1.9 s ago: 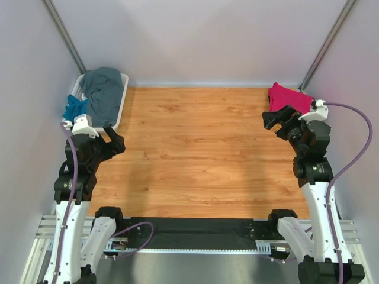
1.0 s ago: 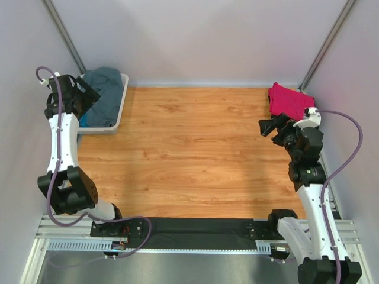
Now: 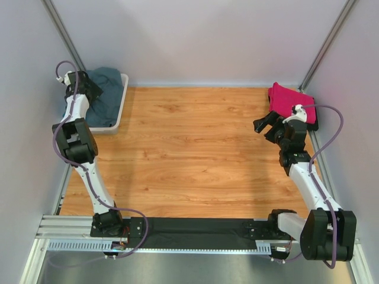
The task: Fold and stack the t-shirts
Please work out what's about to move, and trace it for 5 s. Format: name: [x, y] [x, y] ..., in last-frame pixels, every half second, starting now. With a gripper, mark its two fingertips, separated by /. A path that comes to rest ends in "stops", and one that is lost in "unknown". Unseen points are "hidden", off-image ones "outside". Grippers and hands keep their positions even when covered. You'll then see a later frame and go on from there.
grey-blue t-shirt: [103, 96] [103, 96] [117, 76] [170, 96] [199, 152] [172, 150] [154, 142] [179, 151] stops
robot's left gripper: [89, 104]/[99, 94] [95, 101]/[95, 101] [100, 68]/[100, 68] [162, 62]/[162, 62] [181, 141]/[181, 141] [145, 123]/[145, 123] [183, 120]/[183, 120] [195, 133]/[214, 140] [137, 149]/[156, 143] [128, 165]/[143, 155] [136, 165]/[147, 156]
robot's right gripper: [255, 121]/[270, 130] [255, 120]/[270, 129] [261, 116]/[277, 127] [285, 126]/[303, 142] [272, 143]/[290, 156] [264, 140]/[281, 153] [267, 139]/[284, 152] [267, 141]/[286, 152] [208, 142]/[229, 136] [174, 161]/[192, 149] [182, 163]/[195, 157]

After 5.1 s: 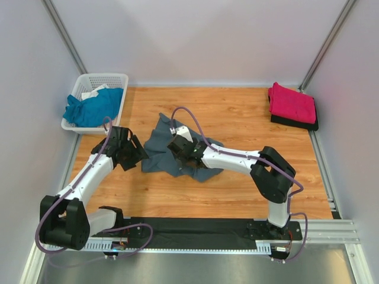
grey-blue t-shirt: [180, 151] [180, 151] [181, 151] [182, 151] [182, 151] [182, 151] [184, 150] [187, 150] [190, 150] [192, 151] [193, 151]
robot's left gripper: [136, 165]/[148, 157] [141, 166]/[149, 160] [145, 165]/[148, 163] [145, 167]/[145, 167] [142, 169]/[142, 169] [142, 170]/[142, 170] [141, 172]/[141, 172] [135, 169]/[137, 167] [140, 160]/[150, 154] [143, 157]/[150, 154] [148, 160]/[148, 160]
robot's right gripper: [183, 163]/[195, 157] [190, 161]/[190, 161] [200, 156]/[200, 156] [210, 147]/[210, 147] [186, 154]/[196, 152] [192, 156]/[197, 155] [205, 147]/[205, 147] [236, 142]/[236, 142] [251, 150]/[251, 150] [259, 155]/[259, 155] [259, 156]/[259, 156]

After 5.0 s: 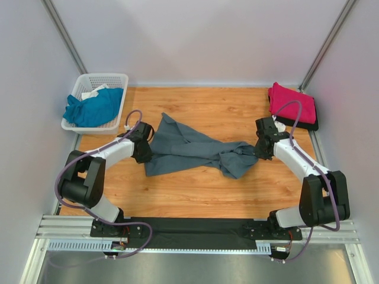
grey-blue t-shirt: [193, 151] [190, 159] [186, 167] [180, 167] [181, 176] [181, 176] [182, 175] [184, 174] [187, 173] [190, 170] [191, 166]
robot's left gripper: [148, 160]/[148, 160] [135, 166]/[135, 166] [118, 181]/[118, 181] [110, 181]/[110, 181] [109, 175]/[126, 162] [127, 150]/[145, 142] [127, 160]/[145, 152] [126, 168]/[144, 160] [127, 180]/[144, 171] [128, 181]/[144, 172] [127, 177]/[143, 168]
robot's right gripper: [259, 156]/[259, 156] [270, 153]/[270, 153] [274, 169]/[274, 169] [273, 170]/[273, 170] [268, 138]/[285, 152] [196, 144]/[214, 138] [181, 160]/[193, 153] [197, 157]/[197, 157] [216, 132]/[216, 132] [231, 118]/[231, 118] [237, 108]/[237, 108]

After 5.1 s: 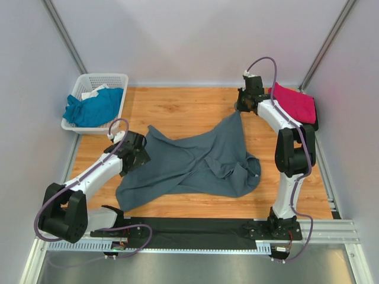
grey-blue t-shirt: [191, 164] [189, 164] [189, 164] [189, 164] [187, 159] [185, 147] [185, 145] [185, 145] [185, 145] [184, 145] [189, 149]
robot's left gripper: [127, 170]/[144, 161] [140, 134]/[155, 124] [143, 134]/[153, 124] [149, 130]/[153, 126] [146, 122]/[146, 122] [131, 114]/[131, 114] [131, 116]/[131, 116] [132, 114]/[132, 114] [131, 118]/[131, 118] stops
robot's right gripper: [239, 108]/[239, 108] [242, 113]/[242, 113] [244, 116]/[244, 116] [244, 116]/[244, 116] [246, 116]/[246, 116] [246, 94]/[246, 94] [231, 100]/[242, 102] [215, 125]/[228, 125] [225, 148]/[238, 148] [234, 152]/[234, 152] [247, 181]/[249, 181]

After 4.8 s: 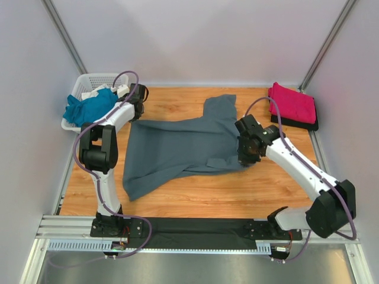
grey-blue t-shirt: [184, 146] [195, 153] stops
robot's left gripper: [131, 118]/[131, 118] [131, 118]/[131, 118] [133, 116]/[133, 116] [134, 113]/[134, 113] [137, 114]/[137, 114] stops
robot's right gripper: [243, 164]/[243, 164] [239, 165]/[257, 169] [242, 103]/[254, 109] [235, 85]/[245, 89] [234, 88]/[243, 93] [233, 94]/[241, 100] [235, 94]/[240, 99] [233, 96]/[237, 100] [235, 100]/[235, 100] [236, 93]/[236, 93] [224, 93]/[224, 93]

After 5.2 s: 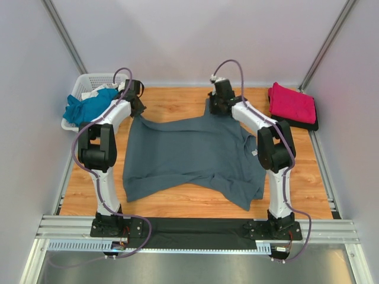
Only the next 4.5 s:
grey-blue t-shirt: [194, 154] [194, 155] [194, 156] [194, 156] [194, 156] [194, 156] [194, 154] [195, 141] [204, 112] [205, 112]
robot's left gripper: [139, 113]/[139, 113] [142, 114]/[142, 114] [142, 114]/[142, 114] [141, 114]/[141, 114] [140, 114]/[140, 114] [140, 114]/[140, 114] [140, 114]/[140, 114] [137, 91]/[137, 91] [125, 78]/[125, 78] [111, 95]/[111, 95]
robot's right gripper: [211, 111]/[211, 111] [211, 122]/[213, 121] [200, 132]/[209, 125] [198, 132]/[204, 125] [204, 128]/[205, 126] [206, 125]/[208, 124] [208, 118]/[208, 118] [231, 66]/[231, 66] [264, 39]/[264, 39] [275, 55]/[275, 55]

